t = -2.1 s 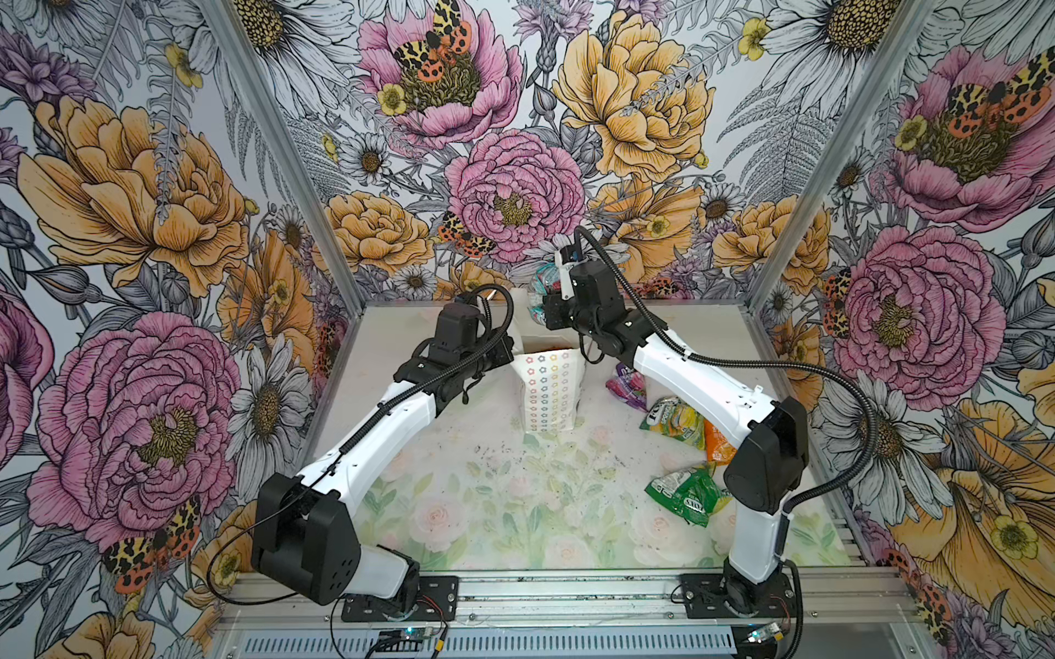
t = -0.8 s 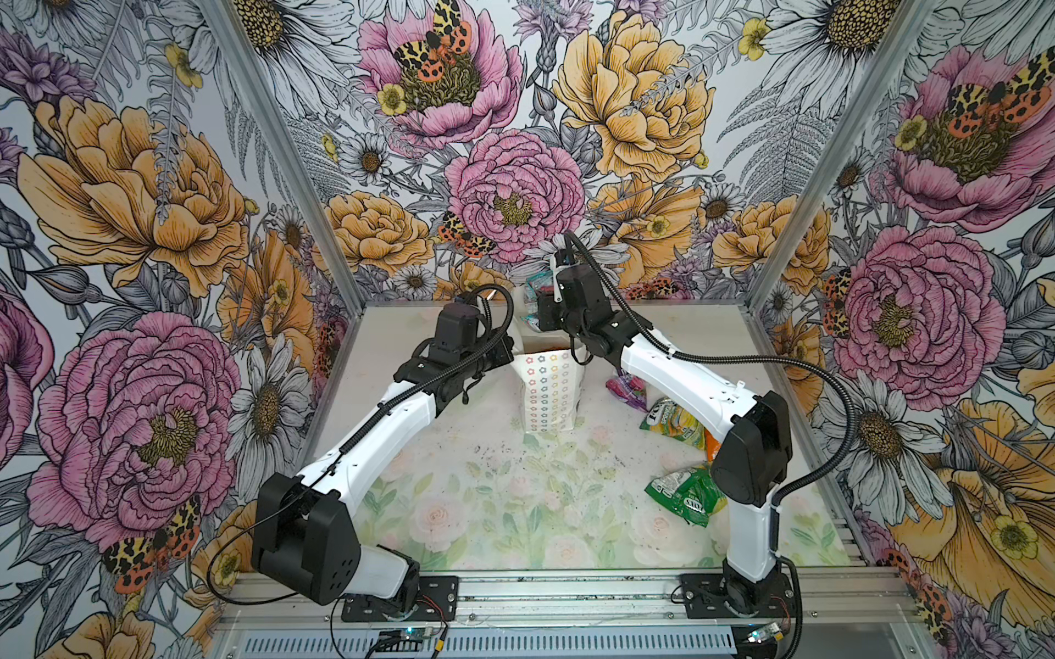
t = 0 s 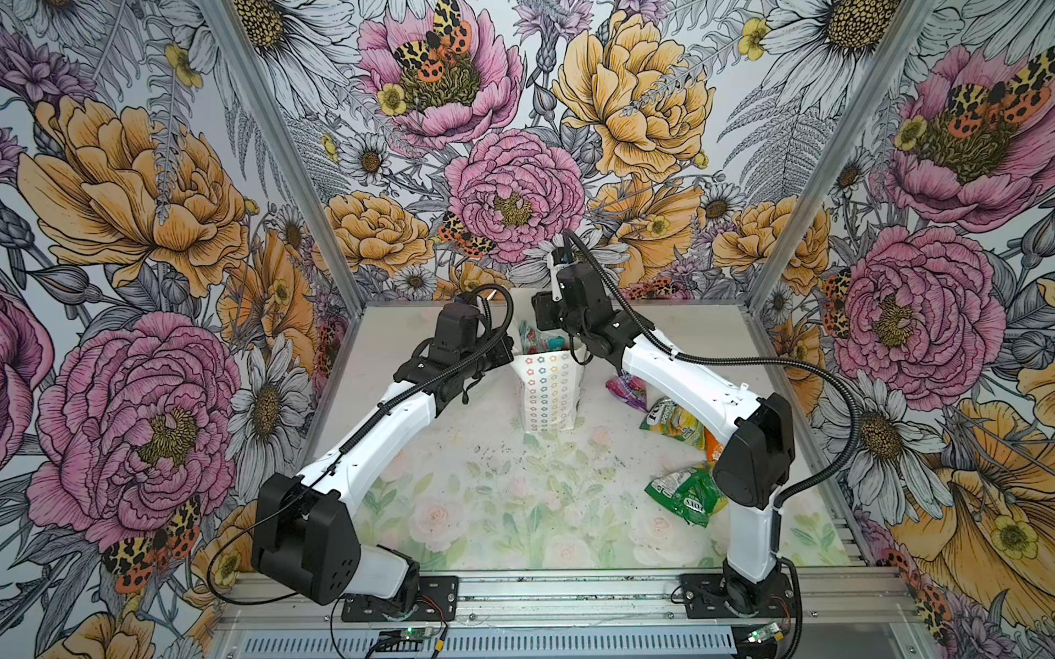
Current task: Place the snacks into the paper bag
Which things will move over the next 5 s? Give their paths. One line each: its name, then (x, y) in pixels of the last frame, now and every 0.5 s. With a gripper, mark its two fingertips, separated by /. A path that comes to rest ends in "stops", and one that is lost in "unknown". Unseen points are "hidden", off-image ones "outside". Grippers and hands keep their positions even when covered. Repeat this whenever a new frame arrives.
yellow-green snack packet: (674, 422) (674, 422) (674, 422) (674, 422) (674, 422) (674, 422) (674, 421) (673, 420) (675, 417) (682, 409) (689, 401)
robot's right gripper: (533, 299)/(550, 297) (540, 294)/(565, 287) (596, 343)/(632, 336) (640, 395)/(685, 405) (655, 416)/(699, 433) (664, 414)/(697, 447) (678, 411)/(689, 454) (682, 402)/(687, 445) (673, 401)/(678, 440) (670, 405)/(677, 436) (683, 406)/(686, 414)

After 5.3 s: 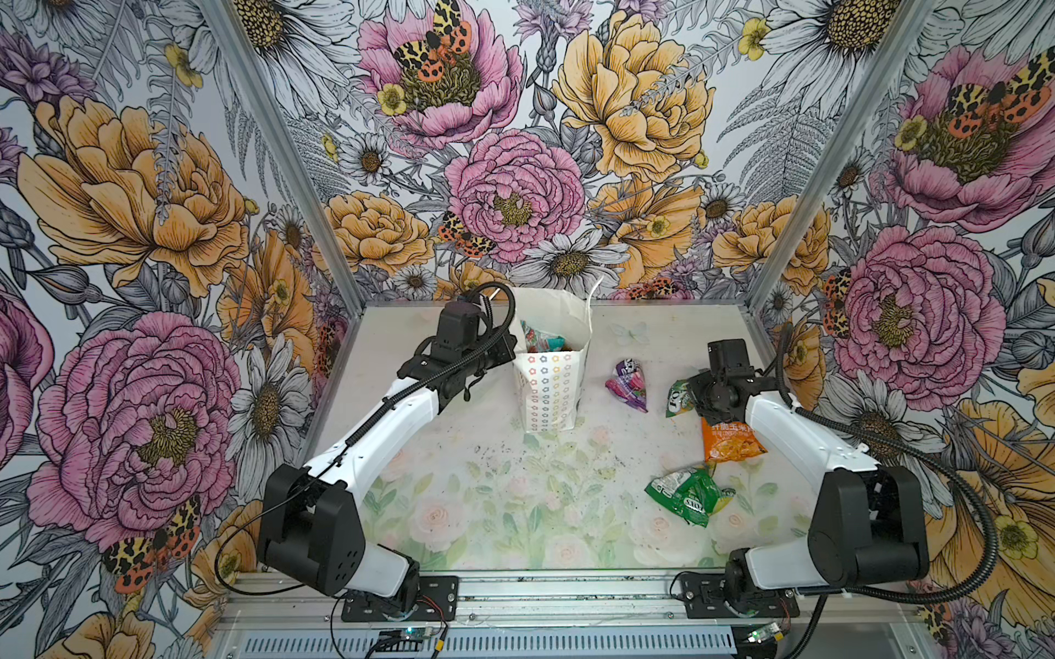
yellow-green snack packet: (692, 397) (700, 324) (686, 244) (570, 262) (557, 291) (546, 317) (544, 326) (541, 334) (541, 336) hidden hidden
robot's right gripper: (693, 393)/(697, 401) (706, 324)/(712, 330) (680, 243)/(687, 246) (567, 261)/(575, 260) (547, 293)/(555, 291) (548, 317)/(556, 315) (551, 320)/(559, 318) (545, 339)/(552, 336) (548, 340)/(555, 337) (545, 342)/(561, 335) (541, 336)/(560, 327)

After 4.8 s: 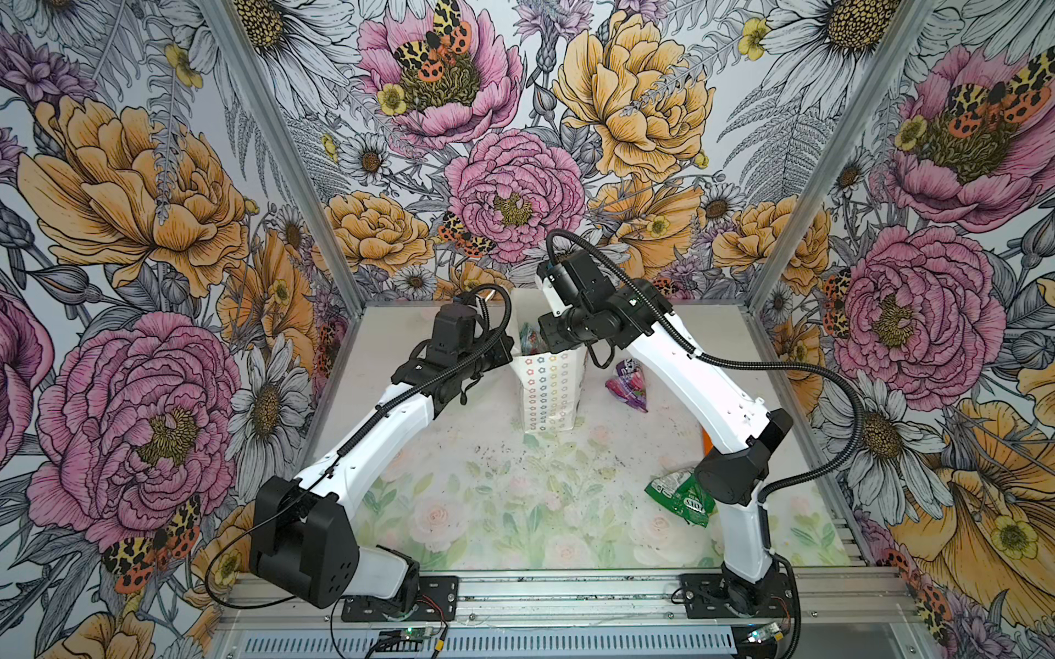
green snack packet: (689, 494) (689, 494) (689, 494) (689, 494) (688, 492) (688, 490) (681, 472) (672, 449) (663, 426) stops
robot's right gripper: (542, 335)/(560, 327) (550, 347)/(572, 335) (589, 380)/(621, 364) (638, 427)/(673, 430) (653, 475)/(690, 487) (659, 483)/(694, 496) (638, 428)/(669, 434) (636, 405)/(669, 415) (653, 411)/(691, 435) (660, 407)/(693, 435) (654, 405)/(684, 434)

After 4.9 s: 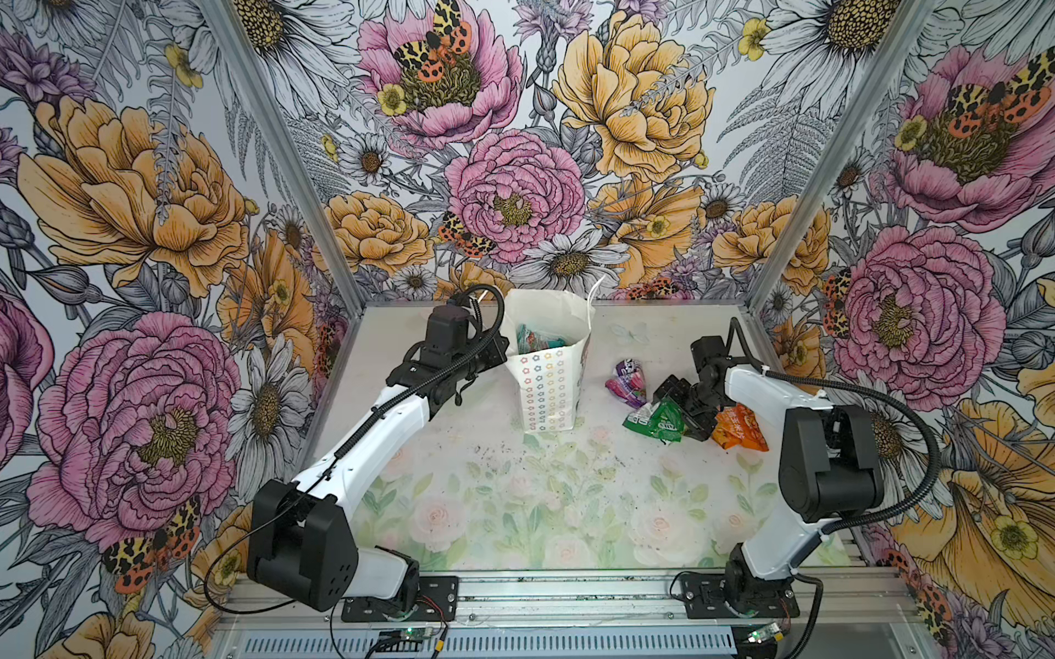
green snack packet: (661, 420) (659, 417) (663, 417) (678, 395) (669, 311) (615, 260) (561, 264) (540, 278) (538, 293) (539, 312) (541, 318)
robot's right gripper: (655, 404)/(685, 433) (653, 406)/(681, 432) (667, 408)/(674, 415) (681, 395)/(689, 400) (677, 295)/(686, 296) (622, 247)/(631, 244) (549, 263)/(557, 258) (538, 279)/(544, 274) (531, 296)/(536, 291) (535, 314)/(540, 309) (539, 317)/(545, 312)

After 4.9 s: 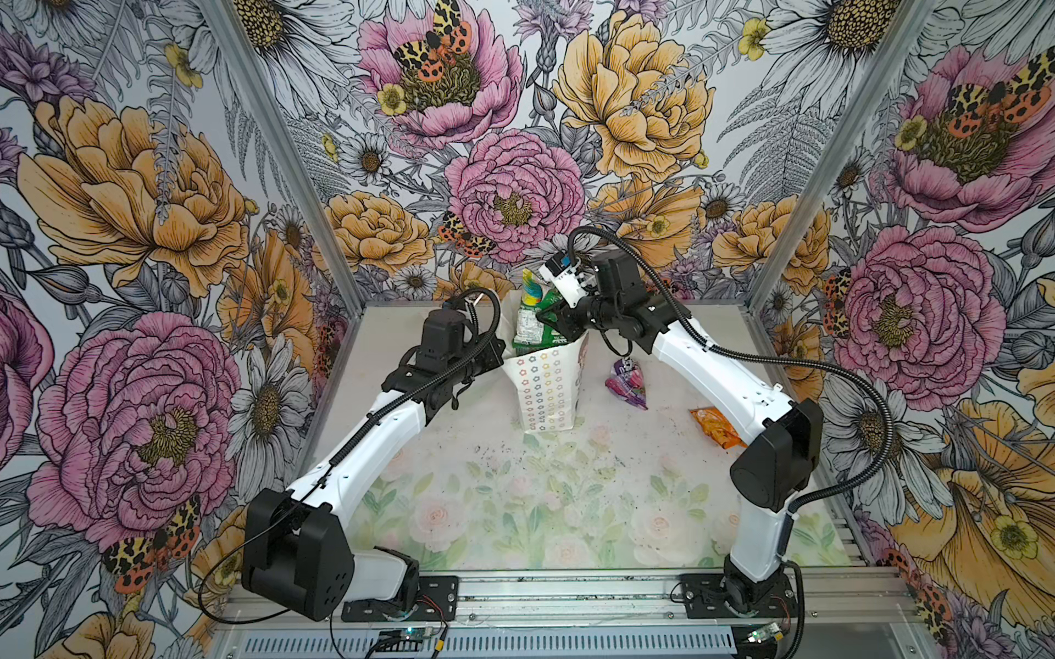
robot's right gripper: (539, 315)/(545, 310) (541, 326)/(546, 321) (539, 332)/(552, 322) (543, 322)/(559, 309) (568, 337)/(587, 322) (592, 362)/(619, 346) (624, 365)/(656, 359) (641, 360)/(682, 362) (638, 359)/(675, 370) (628, 361)/(661, 376) (615, 365)/(647, 379)

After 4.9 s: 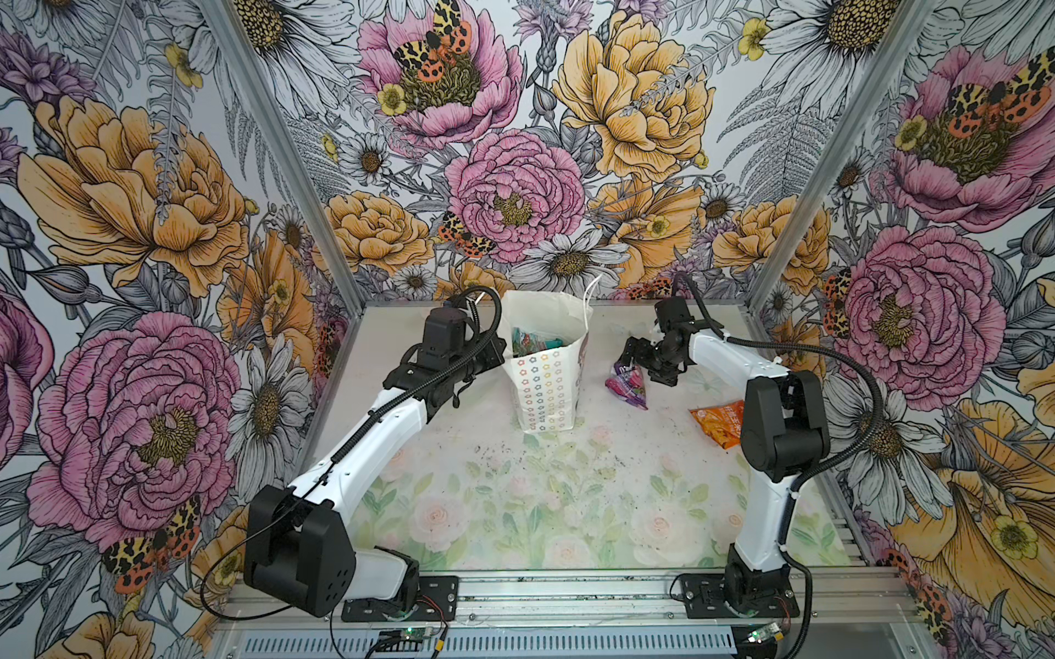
purple snack packet: (628, 384) (628, 384) (626, 386) (626, 387) (628, 386) (644, 328) (646, 282) (616, 270) (570, 283) (540, 289) (532, 290)
robot's right gripper: (619, 363)/(650, 378) (612, 368)/(643, 382) (612, 381)/(644, 393) (615, 391)/(637, 397) (622, 392)/(632, 394) (632, 344)/(641, 345) (646, 288)/(654, 288) (602, 280)/(609, 277) (545, 302)/(551, 299) (536, 300)/(543, 297) (530, 300)/(536, 297)

